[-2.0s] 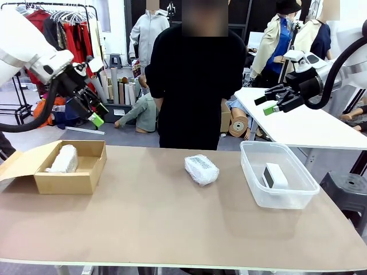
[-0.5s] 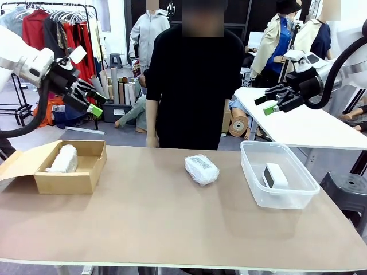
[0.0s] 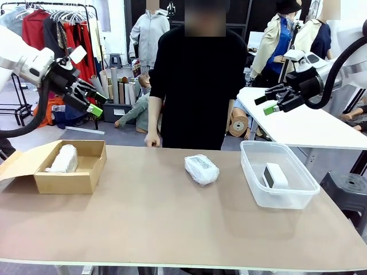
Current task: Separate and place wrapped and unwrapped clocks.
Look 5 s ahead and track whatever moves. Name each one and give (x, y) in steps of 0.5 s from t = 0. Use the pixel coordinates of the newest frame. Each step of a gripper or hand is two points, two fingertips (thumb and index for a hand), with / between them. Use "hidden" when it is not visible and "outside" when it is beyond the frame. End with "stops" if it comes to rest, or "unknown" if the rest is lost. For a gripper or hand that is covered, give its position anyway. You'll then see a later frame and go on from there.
human hand: (158, 146)/(152, 147) (159, 111)/(155, 113) (182, 124)/(182, 133) (197, 132)/(199, 145) (196, 131)/(199, 144) (194, 130)/(196, 143) (192, 129)/(193, 142) (190, 127)/(192, 140) (188, 126)/(191, 138) stops
robot's left gripper: (101, 113)/(106, 101) (101, 113)/(106, 101) (101, 113)/(106, 101) (101, 113)/(106, 101) (101, 113)/(106, 101) (101, 113)/(106, 101) (101, 113)/(106, 101) (101, 113)/(106, 101) (125, 118)/(121, 110) (143, 126)/(132, 117) (145, 128)/(134, 119)

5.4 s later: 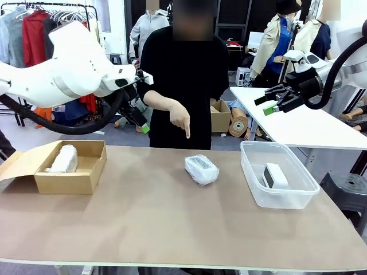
human hand: (186, 126)/(188, 137) (186, 126)/(188, 137) outside outside outside (194, 129)/(197, 141) (194, 131)/(197, 142) (193, 131)/(195, 142) (189, 131)/(192, 140) (179, 127)/(180, 133) outside
robot's left gripper: (146, 129)/(134, 121) (173, 138)/(154, 132) (193, 144)/(172, 140) (202, 148)/(181, 147) (202, 147)/(181, 146) (209, 149)/(187, 151) (212, 154)/(193, 159) (211, 156)/(192, 162) (210, 160)/(192, 165) (210, 161)/(192, 167) (210, 164)/(192, 170)

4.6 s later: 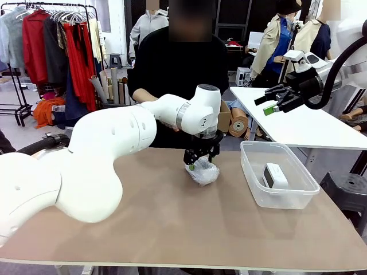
bubble-wrapped clock: (202, 170) (202, 170) (203, 170) (203, 171) (205, 170) (206, 162) (203, 144) (200, 125) (196, 105) (195, 100) (195, 99)
robot's left gripper: (210, 162)/(192, 168) (209, 165)/(192, 171) (209, 167)/(192, 173) (210, 166)/(192, 172) (210, 165)/(195, 170) (212, 159)/(195, 163) (208, 146)/(189, 145) (207, 127)/(186, 125) (206, 104)/(183, 102) (204, 99)/(180, 97) (205, 99)/(181, 97)

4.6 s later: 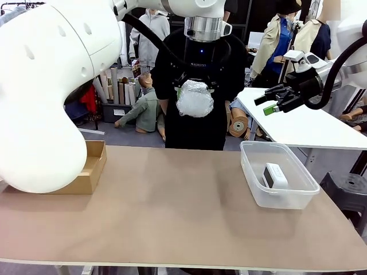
bubble-wrapped clock: (194, 99) (195, 99) (193, 98) (186, 91) (175, 77) (150, 57) (121, 49) (106, 54) (95, 62) (96, 67) (85, 84)
robot's left gripper: (204, 99)/(180, 97) (205, 99)/(181, 97) (205, 99)/(181, 98) (200, 95)/(176, 92) (192, 79)/(167, 79) (167, 60)/(142, 60) (138, 52)/(112, 52) (119, 56)/(93, 53) (111, 68)/(84, 63) (111, 74)/(84, 69) (103, 89)/(75, 86)

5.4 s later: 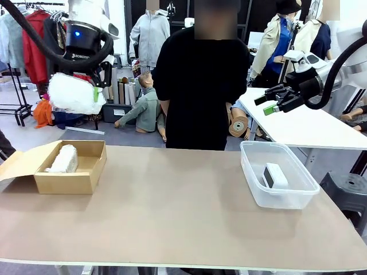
bubble-wrapped clock: (76, 94) (70, 106) (69, 112) (72, 115) (75, 118) (79, 139) (79, 152) (79, 153) (80, 153) (81, 155) (83, 158)
robot's left gripper: (93, 103)/(64, 99) (87, 109)/(62, 106) (83, 114)/(60, 111) (83, 116)/(60, 113) (89, 119)/(68, 117) (92, 139)/(73, 138) (90, 153)/(71, 150) (91, 152)/(72, 151) (92, 152)/(73, 151) (95, 153)/(76, 152) (95, 156)/(77, 155)

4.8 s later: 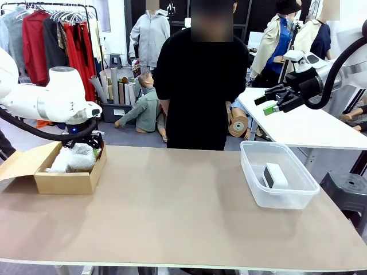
robot's left gripper: (95, 155)/(77, 154) (95, 159)/(77, 158) (97, 160)/(78, 159) (96, 159)/(78, 158) (98, 157)/(76, 156) (99, 153)/(77, 152) (99, 152)/(77, 150) (99, 152)/(77, 151) (98, 153)/(76, 151) (91, 148)/(70, 143) (98, 150)/(90, 144)

